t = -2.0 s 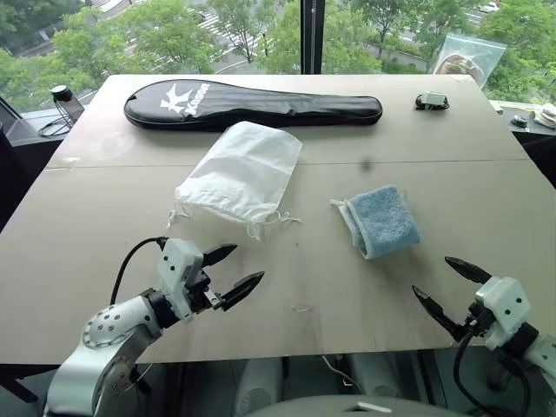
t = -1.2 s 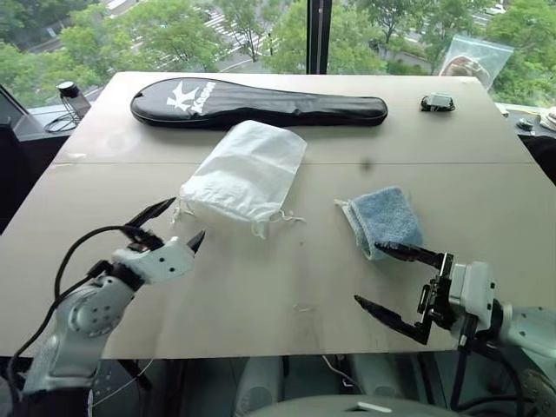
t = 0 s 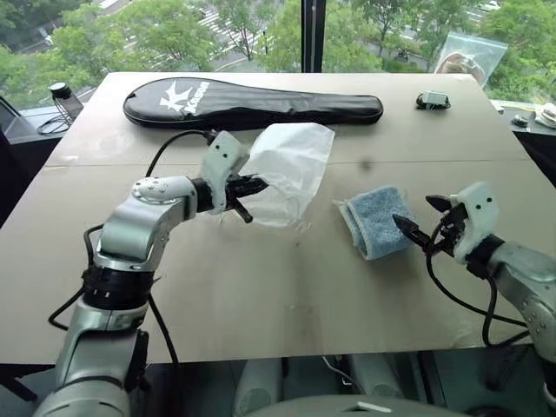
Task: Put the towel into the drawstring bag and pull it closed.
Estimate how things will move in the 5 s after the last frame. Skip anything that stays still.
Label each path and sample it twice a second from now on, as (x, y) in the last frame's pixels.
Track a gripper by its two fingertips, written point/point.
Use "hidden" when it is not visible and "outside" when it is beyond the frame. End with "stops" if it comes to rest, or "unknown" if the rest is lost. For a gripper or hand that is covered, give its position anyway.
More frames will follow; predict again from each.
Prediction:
white drawstring bag: (284, 175) (311, 160) (314, 156) (316, 151) (314, 143) (320, 144) (326, 144) (312, 148) (305, 159) (295, 169) (286, 184)
folded blue towel: (380, 222) (373, 222) (355, 217) (338, 212) (328, 204) (340, 201) (352, 199) (331, 185) (317, 189) (307, 198) (297, 201)
left gripper: (263, 179)/(268, 185) (303, 158)/(307, 162) (308, 167)/(312, 172) (312, 177)/(317, 182) (315, 190)/(320, 195) (339, 186)/(343, 190) (364, 181)/(367, 185) (359, 174)/(361, 178) (342, 185)/(345, 189) (339, 199)/(342, 203) (316, 184)/(320, 188)
right gripper: (426, 198)/(393, 215) (374, 217)/(366, 225) (358, 210)/(351, 218) (343, 204)/(337, 210) (337, 195)/(332, 202) (347, 191)/(342, 197) (357, 186)/(352, 193) (332, 179)/(327, 186) (321, 183)/(317, 190) (317, 190)/(309, 201) (335, 182)/(313, 206)

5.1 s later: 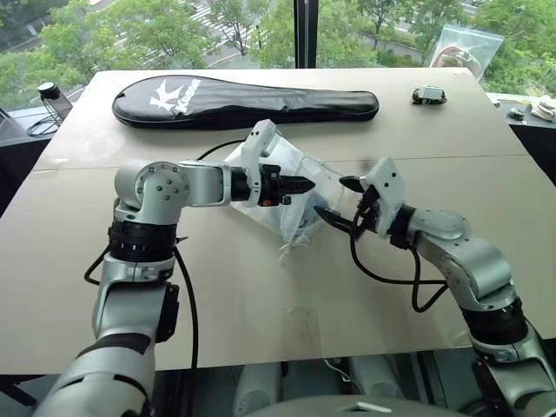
white drawstring bag: (284, 187) (276, 185) (274, 184) (277, 183) (282, 183) (285, 182) (291, 156) (309, 96) (434, 131) (427, 134) (406, 163)
folded blue towel: (295, 202) (289, 197) (288, 196) (287, 196) (290, 196) (293, 196) (294, 170) (307, 137) (398, 169) (403, 158) (399, 179)
left gripper: (312, 182)/(315, 185) (298, 180)/(301, 183) (297, 181)/(300, 185) (284, 183)/(291, 193) (269, 202)/(279, 215) (276, 237)/(281, 241) (248, 176)/(251, 180) (191, 25)/(195, 29) (98, 59)/(104, 62) (178, 82)/(182, 86) (252, 126)/(255, 130)
right gripper: (339, 180)/(314, 207) (359, 184)/(342, 197) (345, 179)/(335, 188) (351, 177)/(347, 181) (361, 175)/(356, 180) (361, 173)/(356, 177) (392, 129)/(388, 134) (471, 1)/(467, 7) outside outside (342, 203)/(339, 209)

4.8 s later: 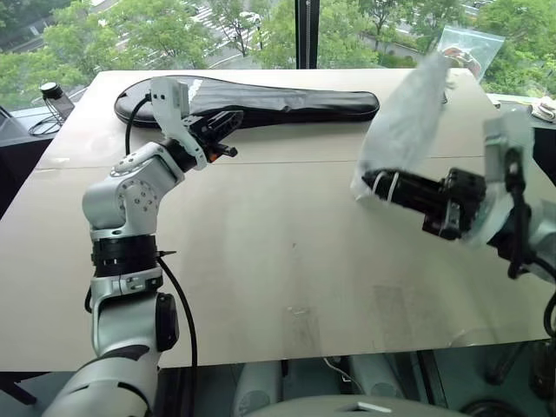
white drawstring bag: (401, 130) (413, 213) (425, 216) (457, 154) (404, 149) (369, 194) (367, 190) (370, 186) (385, 170) (387, 161) (382, 175)
folded blue towel: (391, 157) (412, 213) (423, 213) (443, 170) (399, 164) (366, 197) (365, 194) (369, 190) (388, 178) (390, 183) (384, 193)
left gripper: (240, 110)/(243, 115) (269, 150)/(273, 154) (300, 167)/(303, 170) (311, 151)/(315, 154) (270, 146)/(273, 149) (252, 167)/(263, 176) (294, 196)/(305, 212) (310, 183)/(314, 188) (273, 132)/(278, 135) (232, 60)/(237, 63) (247, 39)/(253, 43)
right gripper: (365, 173)/(361, 178) (308, 248)/(305, 255) (324, 250)/(322, 256) (420, 51)/(418, 57) (359, 162)/(356, 167) (335, 222)/(333, 228) (330, 211)/(328, 217) (343, 193)/(340, 199) (390, 132)/(387, 137) (392, 116)/(388, 121) (356, 203)/(354, 211)

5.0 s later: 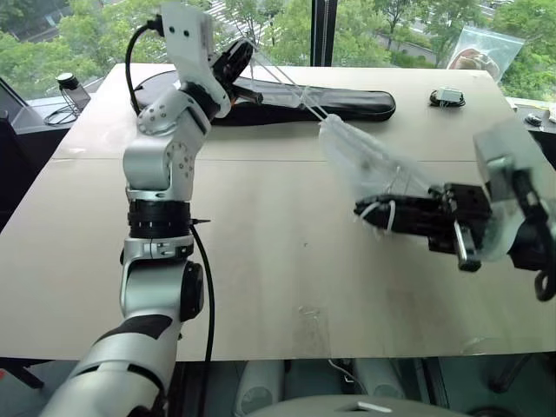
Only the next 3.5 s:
white drawstring bag: (382, 175) (397, 180) (396, 231) (336, 134) (326, 120) (326, 132) (328, 229) (330, 244)
folded blue towel: (384, 193) (381, 219) (392, 264) (331, 174) (322, 156) (328, 159) (328, 232) (334, 249)
left gripper: (247, 39)/(253, 43) (263, 46)/(268, 49) (303, 89)/(307, 93) (202, 44)/(208, 46) (161, 61)/(166, 63) (148, 78)/(153, 81) (248, 205)/(251, 208) (228, 236)/(255, 254)
right gripper: (356, 203)/(354, 211) (451, 87)/(443, 103) (441, 13)/(430, 25) (500, 0)/(490, 2) (522, 49)/(514, 52) (523, 63)/(515, 68) (394, 246)/(390, 249) (426, 235)/(400, 255)

